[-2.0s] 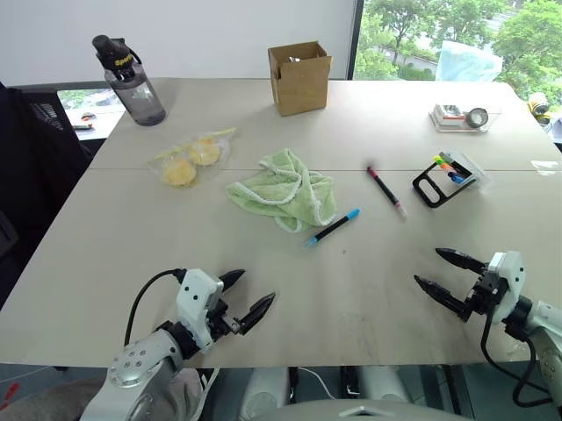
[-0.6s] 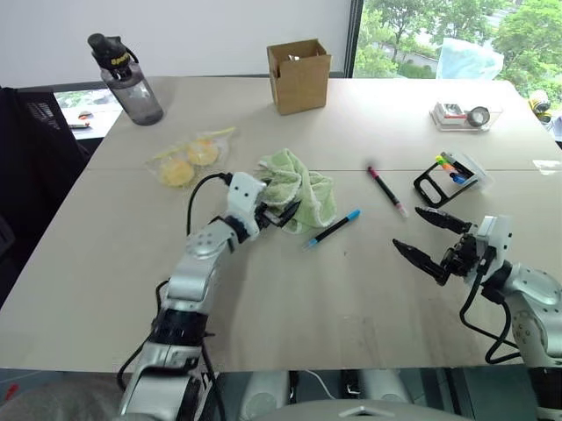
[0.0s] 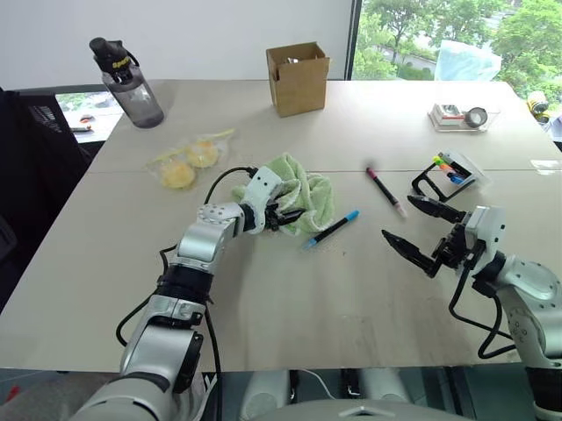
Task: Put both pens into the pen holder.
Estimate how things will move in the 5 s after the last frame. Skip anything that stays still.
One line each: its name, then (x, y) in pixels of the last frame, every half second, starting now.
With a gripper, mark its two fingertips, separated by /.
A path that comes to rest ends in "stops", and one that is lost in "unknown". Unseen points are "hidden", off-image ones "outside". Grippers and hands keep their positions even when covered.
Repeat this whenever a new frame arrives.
green towel: (288, 194) (283, 206) (227, 212) (172, 218) (133, 226) (135, 223) stops
black pen with blue cap: (332, 229) (332, 229) (332, 229) (332, 229) (332, 229) (332, 229) (333, 229) (336, 232) (363, 182) (370, 196) (372, 194)
left gripper: (285, 189)/(306, 210) (287, 213)/(292, 215) (214, 191)/(210, 210) (141, 169)/(129, 206) (110, 203)/(141, 221) (242, 196)/(268, 228) (319, 223)/(336, 248) (330, 232)/(334, 236) (352, 196)/(355, 200) (357, 210)/(359, 213) (354, 211)/(362, 222)
right gripper: (407, 196)/(381, 230) (404, 198)/(379, 232) (390, 198)/(371, 235) (376, 198)/(362, 238) (368, 197)/(356, 239) (371, 210)/(360, 252) (392, 226)/(377, 262) (407, 226)/(386, 259) (376, 196)/(358, 210) (368, 185)/(364, 191) (363, 189)/(359, 194)

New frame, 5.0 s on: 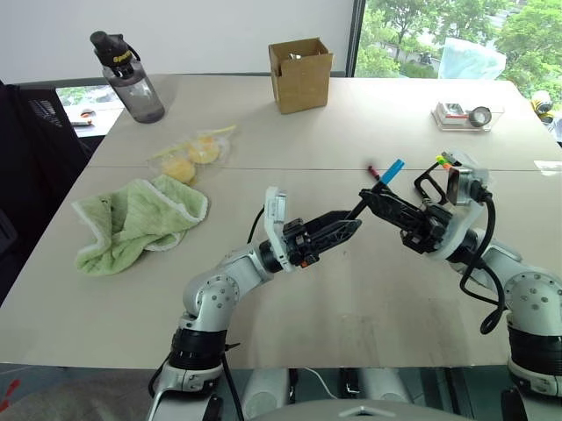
black pen with blue cap: (372, 194) (446, 121) (450, 141) (456, 153) (462, 166) (466, 173) hidden (468, 176) stops
black pen with pink cap: (386, 191) (386, 191) (386, 191) (386, 191) (386, 191) (386, 191) (386, 191) (386, 191) (383, 191) (342, 175) (313, 178)
left gripper: (354, 211)/(362, 222) (317, 162)/(345, 195) (343, 174)/(371, 210) (348, 176)/(375, 214) (353, 179)/(379, 218) (345, 183)/(371, 222) (290, 186)/(313, 218) (284, 189)/(307, 221) (284, 186)/(307, 218) (288, 158)/(305, 163) (309, 159)/(312, 161)
right gripper: (363, 189)/(359, 194) (441, 112)/(432, 123) (445, 129)/(439, 141) (450, 142)/(443, 153) (454, 155)/(448, 166) (446, 134)/(427, 167) (399, 167)/(375, 195) (414, 192)/(386, 210) (395, 202)/(391, 206) (364, 187)/(359, 193) (339, 189)/(332, 201)

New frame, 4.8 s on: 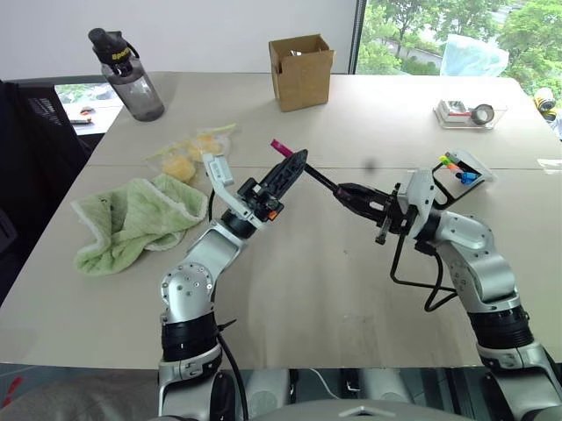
black pen with pink cap: (311, 171) (316, 189) (325, 203) (347, 184) (369, 165) (411, 147) (446, 150) (458, 154) (459, 161) (462, 166) (459, 166)
left gripper: (304, 151)/(307, 153) (316, 171)/(320, 174) (327, 189)/(332, 194) (325, 178)/(337, 190) (323, 167)/(341, 186) (322, 160)/(342, 184) (327, 161)/(347, 189) (330, 164)/(350, 194) (331, 166)/(350, 196) (332, 165)/(351, 195) (303, 190)/(324, 215)
right gripper: (337, 184)/(333, 192) (342, 196)/(331, 215) (345, 201)/(333, 226) (354, 184)/(344, 202) (363, 167)/(356, 178) (403, 143)/(395, 152) (441, 142)/(430, 152) (455, 144)/(444, 153) (460, 138)/(440, 163) (460, 128)/(428, 164) (437, 199)/(412, 228)

